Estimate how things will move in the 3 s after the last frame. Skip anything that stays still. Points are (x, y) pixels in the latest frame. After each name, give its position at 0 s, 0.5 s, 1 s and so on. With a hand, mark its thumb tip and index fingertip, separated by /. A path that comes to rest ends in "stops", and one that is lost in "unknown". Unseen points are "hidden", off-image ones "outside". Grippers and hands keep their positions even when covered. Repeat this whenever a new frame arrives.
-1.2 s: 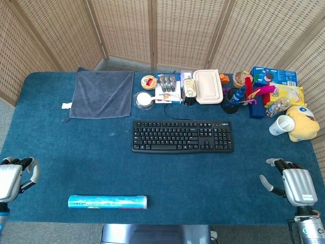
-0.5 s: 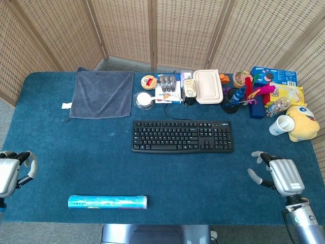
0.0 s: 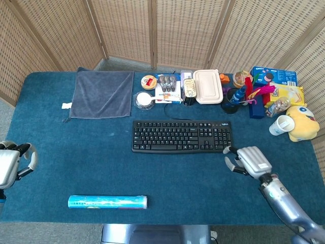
left robot hand: (34, 153)/(26, 158) (36, 151)/(29, 156) (38, 151)/(30, 156) (38, 152)/(30, 157) (38, 154)/(30, 159) (38, 159)/(30, 164) (32, 170)/(26, 176)
right robot hand: (226, 158)/(224, 152) (222, 153)/(222, 150) (224, 151)/(225, 148) (227, 150)/(229, 147) (230, 149)/(231, 145) (235, 146)/(234, 139) (254, 156)/(253, 145)

